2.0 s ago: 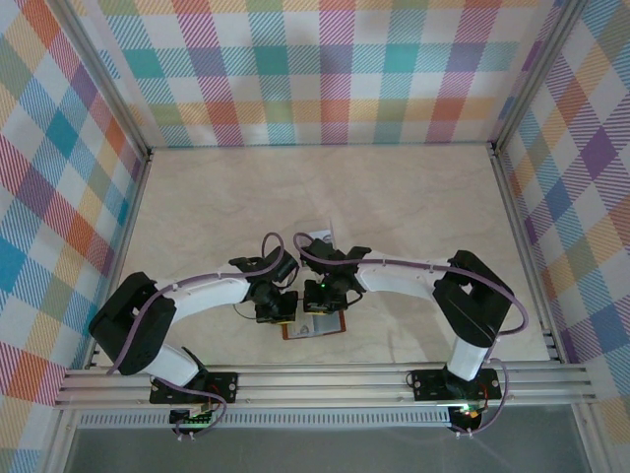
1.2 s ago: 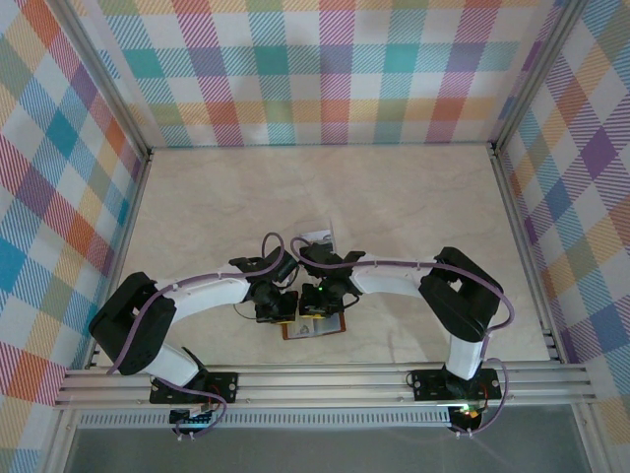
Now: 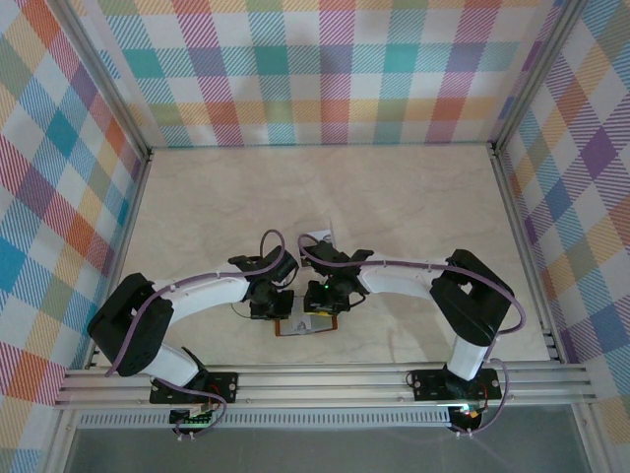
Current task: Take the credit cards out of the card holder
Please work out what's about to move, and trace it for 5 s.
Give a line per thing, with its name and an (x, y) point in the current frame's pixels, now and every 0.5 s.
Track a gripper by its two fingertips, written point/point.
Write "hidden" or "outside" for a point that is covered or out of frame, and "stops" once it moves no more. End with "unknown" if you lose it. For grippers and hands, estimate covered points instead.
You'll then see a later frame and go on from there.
white card with grey illustration: (300, 314) (300, 314) (300, 314) (300, 314) (300, 313) (309, 310) (325, 309) (324, 288) (323, 267) (322, 245) (316, 234)
robot's left gripper: (282, 316)/(283, 316) (286, 313)/(287, 313) (287, 316)/(288, 316) (288, 316)/(288, 316) (288, 316)/(288, 316) (288, 315)/(289, 315) (284, 313)/(286, 313) (284, 310)/(286, 310) (278, 309)/(280, 309) (269, 309)/(273, 309) (264, 312)/(269, 311)
robot's right gripper: (308, 311)/(317, 313) (307, 311)/(314, 313) (305, 313)/(312, 314) (303, 312)/(307, 314) (304, 309)/(306, 309) (315, 306)/(315, 306) (328, 305)/(328, 305) (333, 304)/(334, 304) (334, 282)/(335, 282) (326, 250)/(326, 249) (315, 226)/(315, 225)

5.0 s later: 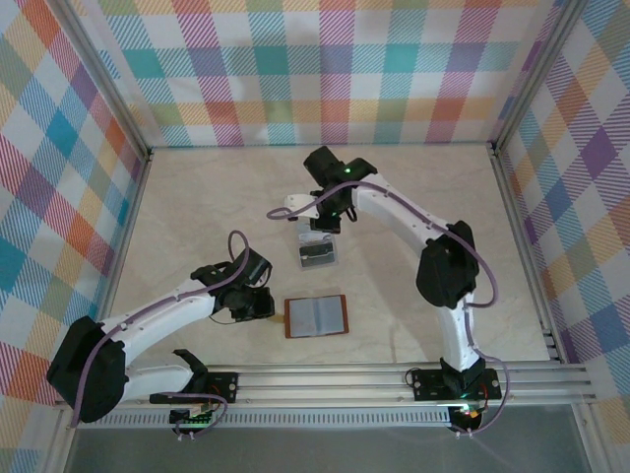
robot's left gripper: (264, 312)/(269, 311) (263, 311)/(269, 310) (262, 312)/(267, 311) (262, 313)/(268, 311) (262, 314)/(268, 313) (262, 314)/(268, 313) (262, 312)/(268, 310) (272, 306)/(278, 304) (282, 308)/(285, 308) (277, 316)/(279, 316) (276, 318)/(278, 317)
robot's right gripper: (315, 226)/(315, 225) (317, 234)/(317, 234) (320, 240)/(319, 239) (325, 244)/(325, 243) (324, 240)/(325, 233) (323, 236)/(324, 226) (321, 235)/(322, 224) (323, 233)/(330, 223) (319, 264)/(329, 261) (308, 288)/(317, 288) (296, 305)/(301, 306)

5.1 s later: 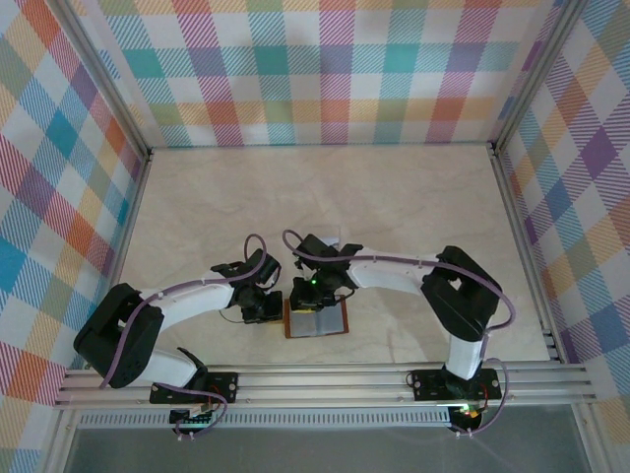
robot's left gripper: (276, 318)/(278, 317) (276, 318)/(278, 317) (276, 318)/(278, 317) (275, 318)/(278, 318) (275, 319)/(278, 318) (275, 319)/(278, 319) (275, 319)/(278, 319) (275, 319)/(278, 318) (273, 318)/(277, 318) (283, 317)/(287, 316) (288, 313)/(293, 313)
robot's right gripper: (294, 309)/(299, 309) (292, 314)/(300, 315) (299, 313)/(313, 312) (310, 310)/(326, 308) (290, 318)/(300, 318) (291, 323)/(302, 323) (301, 321)/(317, 321) (310, 320)/(331, 318) (330, 318)/(350, 318) (331, 322)/(343, 322) (329, 319)/(345, 320)

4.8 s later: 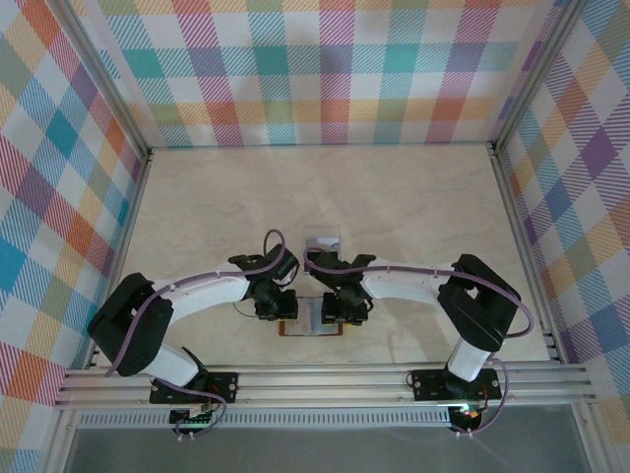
pale pink patterned card: (299, 316) (299, 316) (299, 316) (299, 316) (301, 316) (302, 316) (302, 315) (302, 315) (302, 315) (305, 315) (313, 315)
robot's right gripper: (329, 322)/(345, 323) (329, 315)/(343, 316) (310, 310)/(316, 312) (303, 313)/(307, 314) (307, 315)/(311, 316) (307, 311)/(313, 313) (309, 314)/(316, 315) (306, 314)/(313, 315) (307, 315)/(311, 316) (310, 315)/(311, 315) (324, 315)/(324, 315)

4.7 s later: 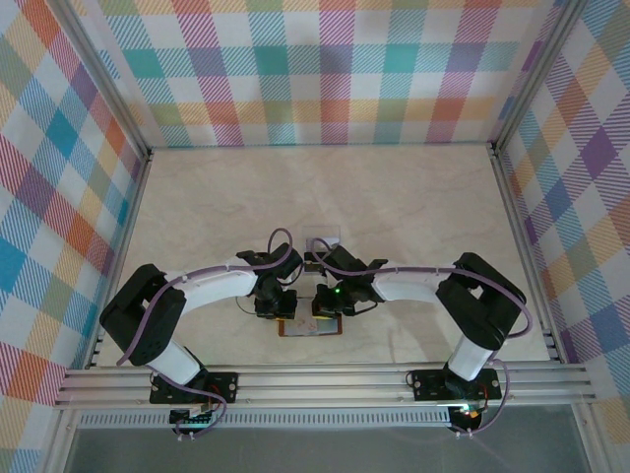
pale pink patterned card: (307, 315) (316, 315) (324, 314) (325, 314) (327, 301) (327, 280) (322, 251) (322, 234) stops
robot's left gripper: (285, 317)/(289, 317) (285, 317)/(289, 317) (285, 317)/(289, 317) (285, 317)/(289, 317) (282, 316)/(287, 316) (276, 298)/(284, 298) (264, 299)/(273, 298) (258, 301)/(267, 300) stops
robot's right gripper: (314, 315)/(315, 315) (328, 314)/(329, 315) (327, 314)/(328, 314) (321, 314)/(324, 315) (325, 308)/(326, 308) (330, 276)/(330, 276) (326, 250)/(326, 249) (326, 229)/(326, 228) (326, 231)/(326, 230) (325, 233)/(325, 225) (320, 219)/(320, 210)

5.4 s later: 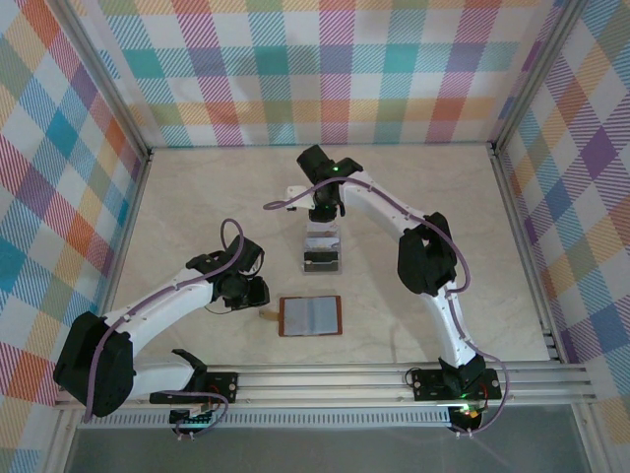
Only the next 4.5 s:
robot's left gripper: (254, 301)/(263, 299) (254, 301)/(264, 299) (256, 302)/(265, 300) (266, 303)/(273, 302) (273, 308)/(277, 307) (273, 316)/(276, 315) stops
robot's right gripper: (318, 216)/(318, 206) (318, 220)/(318, 209) (317, 223)/(318, 212) (312, 219)/(319, 209) (305, 245)/(314, 243) (297, 284)/(306, 284) (290, 312)/(295, 312) (288, 316)/(291, 316) (292, 317)/(299, 317) (299, 318)/(315, 316)

